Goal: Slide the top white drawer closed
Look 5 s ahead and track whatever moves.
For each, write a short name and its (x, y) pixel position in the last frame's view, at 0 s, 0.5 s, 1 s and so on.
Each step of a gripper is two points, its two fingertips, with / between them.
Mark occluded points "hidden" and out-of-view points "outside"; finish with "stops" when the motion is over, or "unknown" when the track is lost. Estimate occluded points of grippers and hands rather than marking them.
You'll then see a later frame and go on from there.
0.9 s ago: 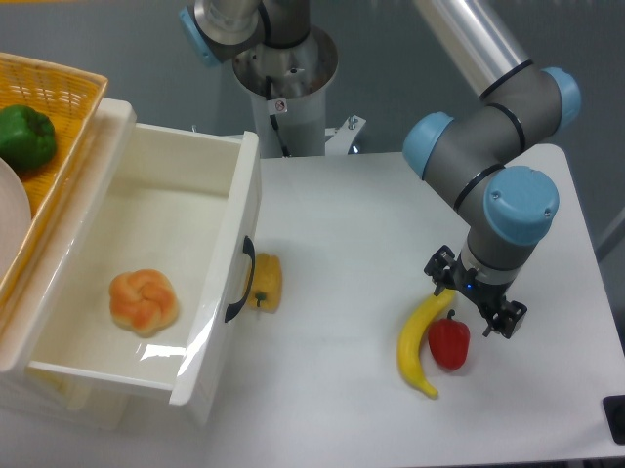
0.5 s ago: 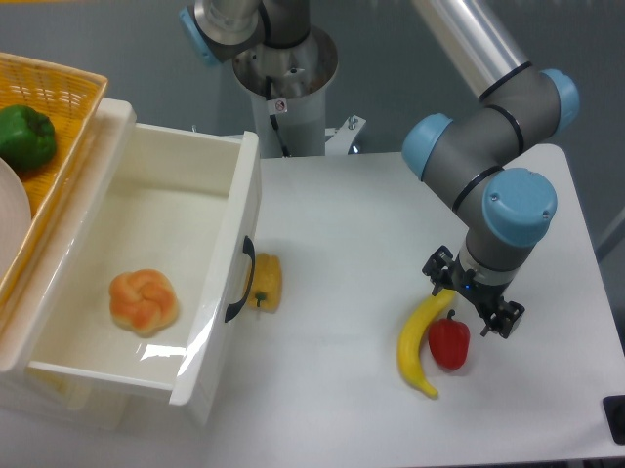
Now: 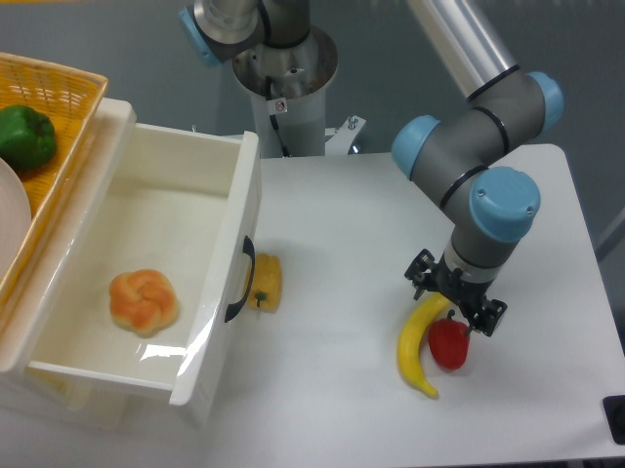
top white drawer: (149, 269) (149, 269) (149, 269) (149, 269) (149, 269) (149, 269) (147, 269) (133, 266) (111, 263) (89, 260) (67, 257)
knotted bread roll: (143, 301) (143, 301) (143, 301) (143, 301) (143, 301) (143, 301) (142, 301) (130, 298) (112, 296) (92, 293) (73, 291)
gripper: (466, 329)/(421, 296) (434, 334)/(383, 311) (386, 340)/(344, 331) (318, 320)/(309, 317) (274, 291)/(274, 291) (266, 277)/(266, 277) (254, 276)/(254, 276) (242, 271)/(242, 271) (222, 267)/(222, 267) (198, 259)/(198, 259) (177, 258)/(177, 258)

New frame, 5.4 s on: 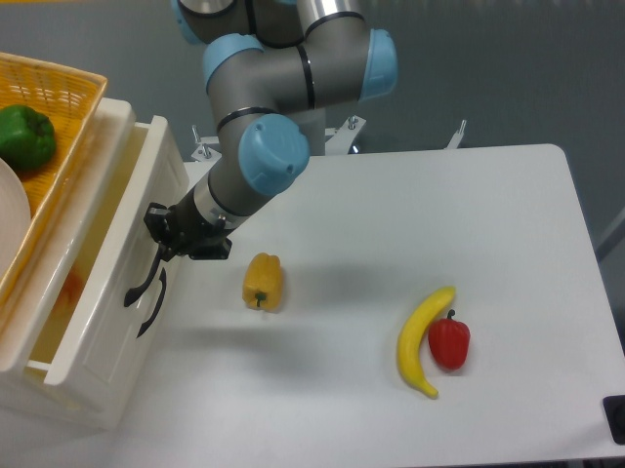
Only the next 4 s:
top white drawer: (50, 254) (33, 252) (22, 252) (17, 254) stops
white drawer cabinet: (54, 268) (51, 268) (44, 268) stops
yellow woven basket: (21, 166) (18, 165) (12, 166) stops
green bell pepper: (24, 137) (22, 137) (16, 137) stops
gripper: (165, 255)/(165, 255) (148, 251)/(148, 251) (135, 254)/(135, 254) (141, 263)/(140, 262) (213, 273)/(212, 273) (310, 279)/(303, 277) (413, 292)/(390, 289) (466, 298)/(415, 295) (503, 300)/(447, 285)

